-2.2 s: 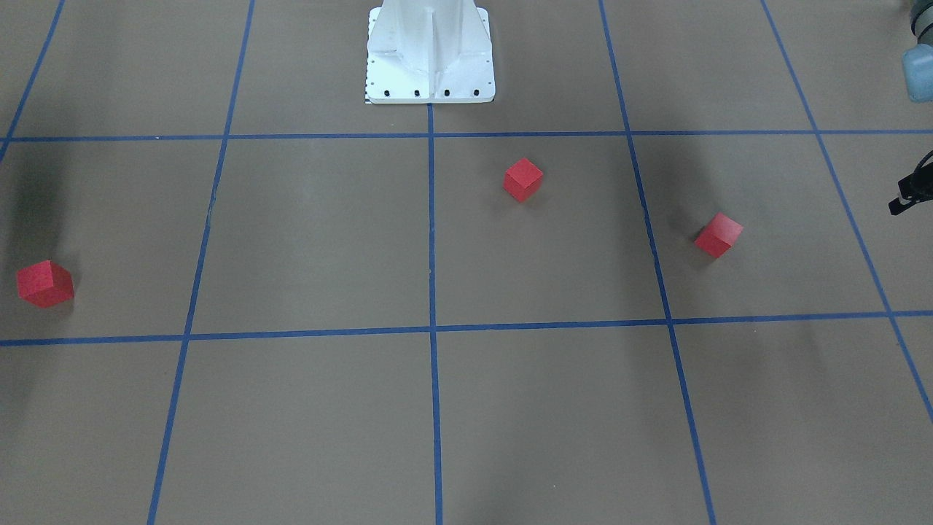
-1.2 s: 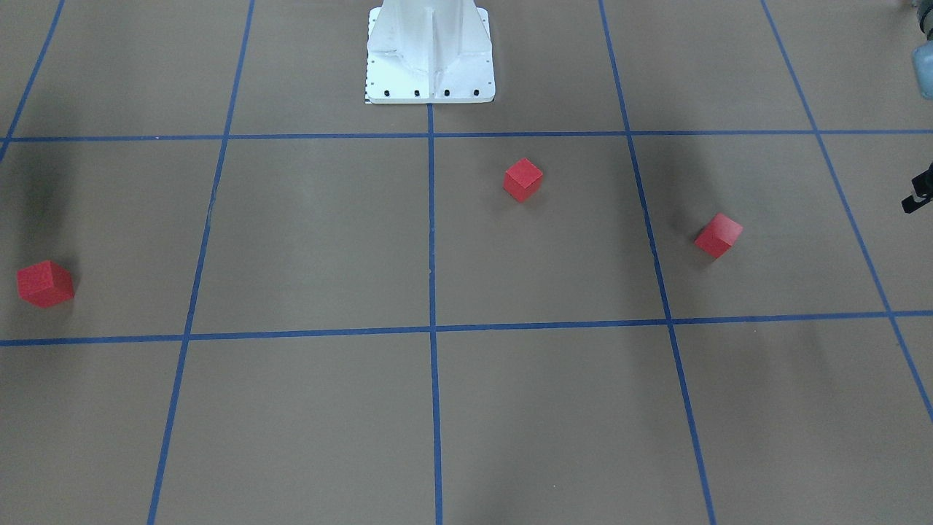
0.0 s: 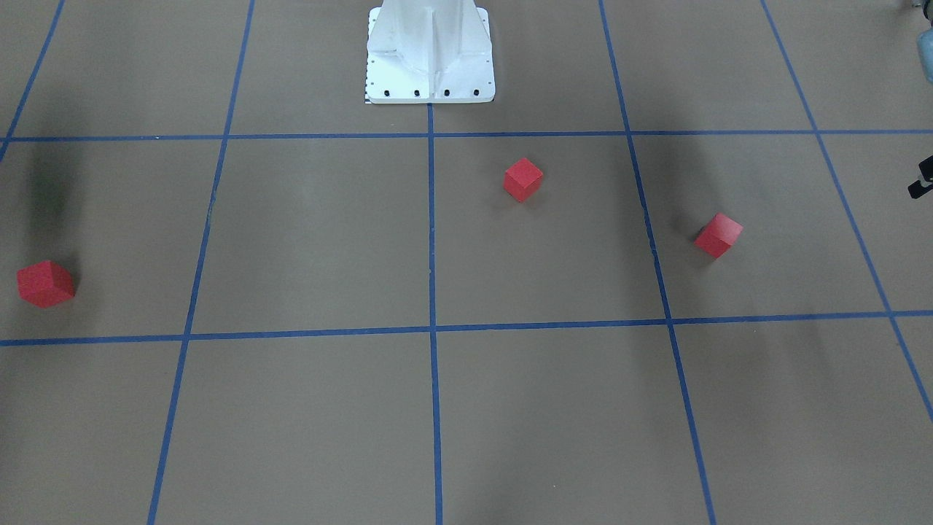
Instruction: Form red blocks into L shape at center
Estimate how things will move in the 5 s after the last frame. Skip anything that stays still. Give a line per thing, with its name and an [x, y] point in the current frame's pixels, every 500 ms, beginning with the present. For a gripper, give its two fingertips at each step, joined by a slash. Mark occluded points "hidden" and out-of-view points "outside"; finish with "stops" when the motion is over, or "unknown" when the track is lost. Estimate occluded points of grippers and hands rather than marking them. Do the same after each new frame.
red block: [45, 283] [45, 283] [45, 283] [45, 283] [53, 284] [103, 287] [152, 291] [227, 286] [313, 278] [399, 271] [428, 266]
robot's left gripper: outside/[912, 193] outside/[910, 185] outside/[910, 184] outside/[910, 184] outside/[910, 184] outside/[910, 183] outside/[909, 180] outside/[907, 172] stops
robot's right gripper: outside [12, 248]/outside [54, 262]/outside [59, 270]/[3, 290] [71, 269]/[20, 287] [66, 275]/[34, 287] [158, 283]/[126, 290] [343, 266]/[313, 267] [425, 267]/[395, 265] [442, 268]/[412, 265] [446, 262]/[416, 262]

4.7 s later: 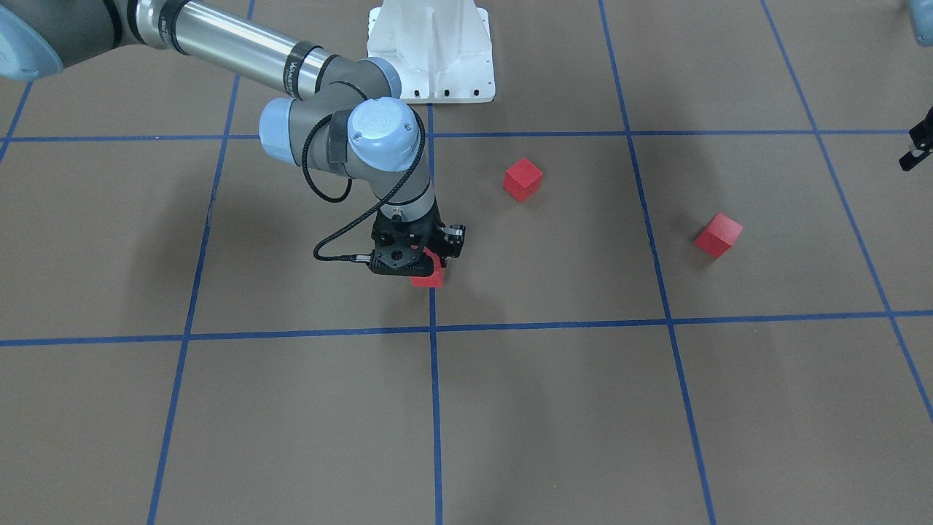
robot's left gripper: outside/[904, 168] outside/[904, 168] outside/[904, 168] outside/[904, 168] outside/[904, 168] outside/[906, 174] [929, 173]/[878, 175] [776, 164]/[732, 176] [620, 133]/[585, 155] [559, 127]/[526, 152] [537, 143]/[504, 167]
robot's right gripper: [443, 266]/[414, 264] [446, 261]/[417, 261] [445, 260]/[416, 260] [445, 260]/[416, 261] [448, 259]/[411, 260] [453, 253]/[402, 254] [360, 239]/[307, 239] [224, 251]/[167, 256] [159, 265]/[99, 271] stops

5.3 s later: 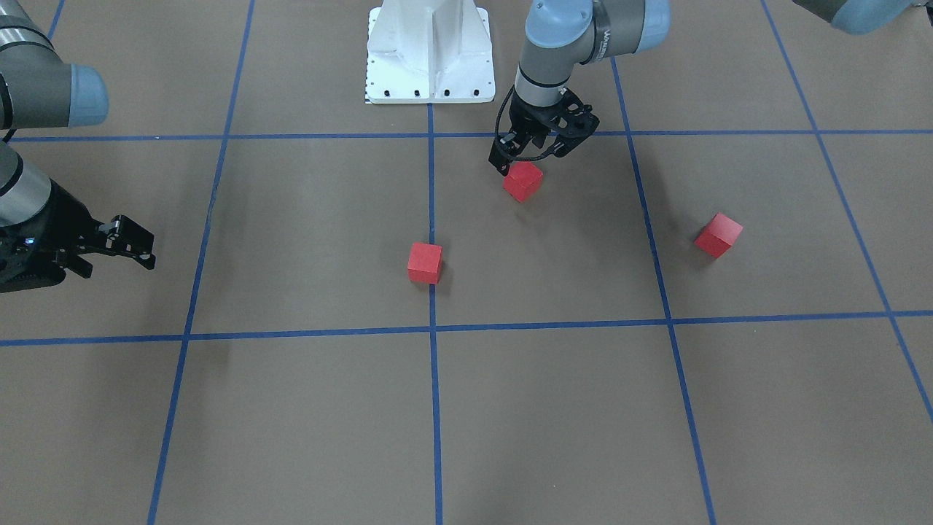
red block: [523, 179] [516, 180] [508, 181] [491, 188] [467, 201] [442, 215] [434, 226] [429, 236] stops
robot's left gripper: [537, 150]/[504, 175] [537, 159]/[505, 184] [526, 172]/[507, 186] [491, 175]/[465, 181] [465, 196]/[438, 191] [453, 211]/[426, 205] [448, 226]/[421, 220] [443, 233]/[415, 229] [443, 239]/[416, 235] stops

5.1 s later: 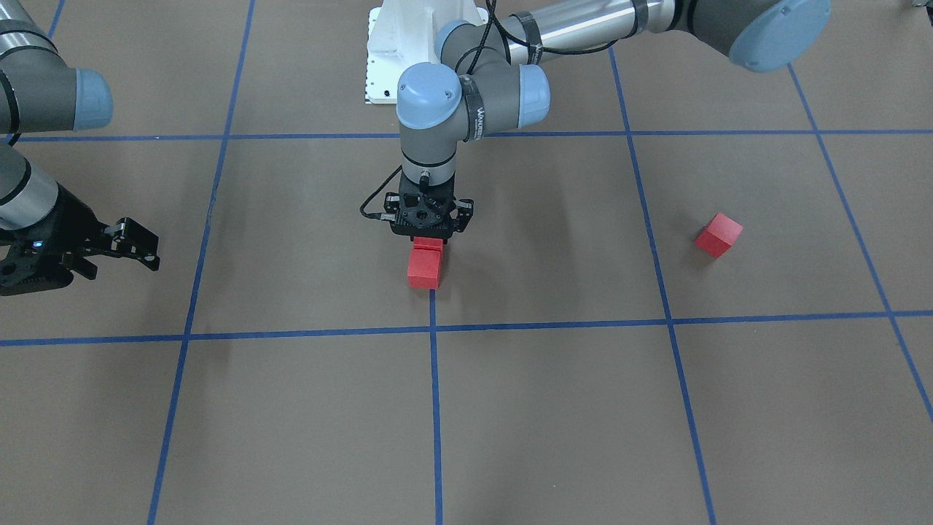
robot's left gripper: [443, 241]/[415, 238] [443, 241]/[415, 238] [443, 243]/[415, 239] [443, 243]/[415, 240] [443, 244]/[415, 241] [447, 244]/[398, 237] [462, 234]/[410, 225] [610, 237]/[556, 233] [747, 220]/[700, 234] [758, 226]/[729, 256] [751, 226]/[725, 259]

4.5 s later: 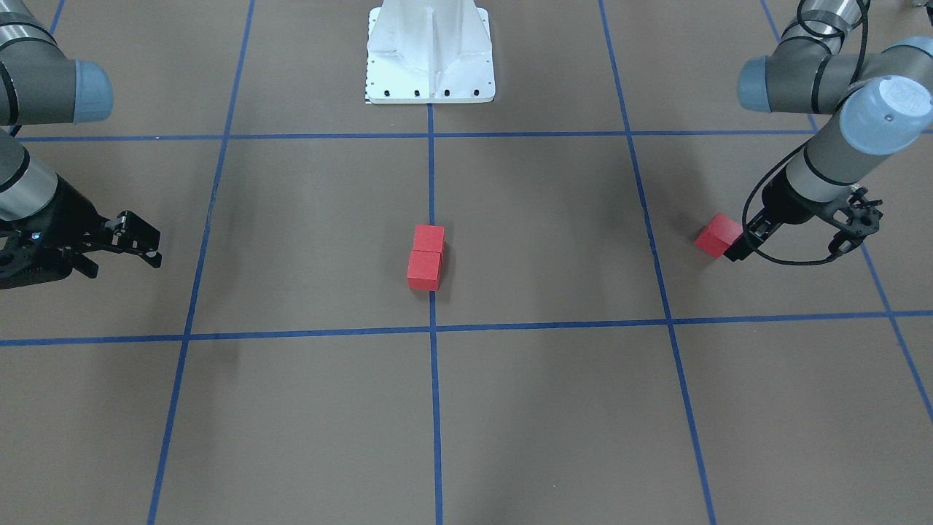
red block: [719, 235] [719, 235] [719, 235] [718, 235] [713, 239] [697, 246] [596, 254] [526, 262] [469, 270] [456, 272] [456, 272]
robot's left gripper: [758, 226]/[729, 257] [750, 226]/[724, 259] [740, 220]/[714, 253] [741, 215]/[717, 246] [729, 221]/[708, 246] [684, 248]/[668, 267] [604, 243]/[592, 269] [492, 251]/[484, 280] [458, 257]/[451, 284] stops

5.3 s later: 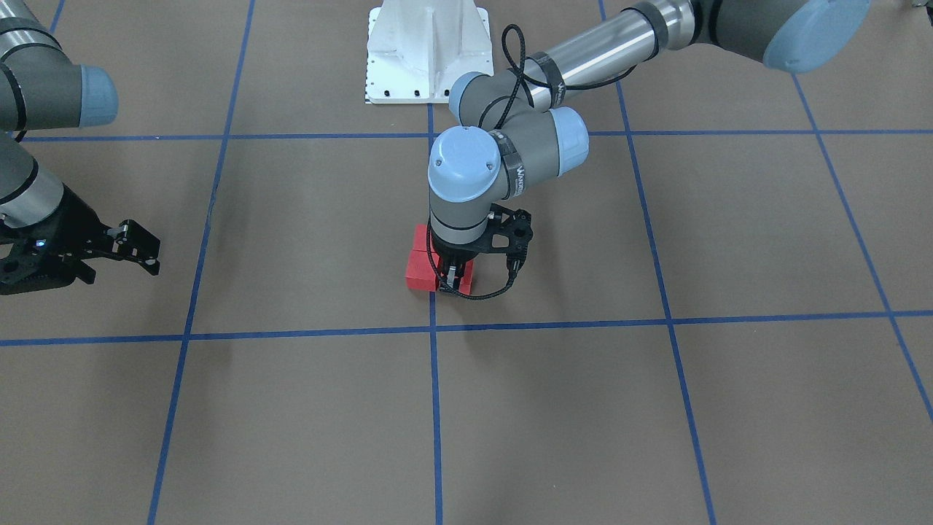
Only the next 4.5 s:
robot's left gripper: [456, 262]/[451, 289] [451, 260]/[445, 286] [452, 254]/[444, 289] [452, 247]/[441, 293] [461, 245]/[450, 291] [486, 240]/[477, 285] [494, 240]/[486, 284] [491, 237]/[483, 281] [486, 233]/[477, 277] [483, 232]/[473, 275]

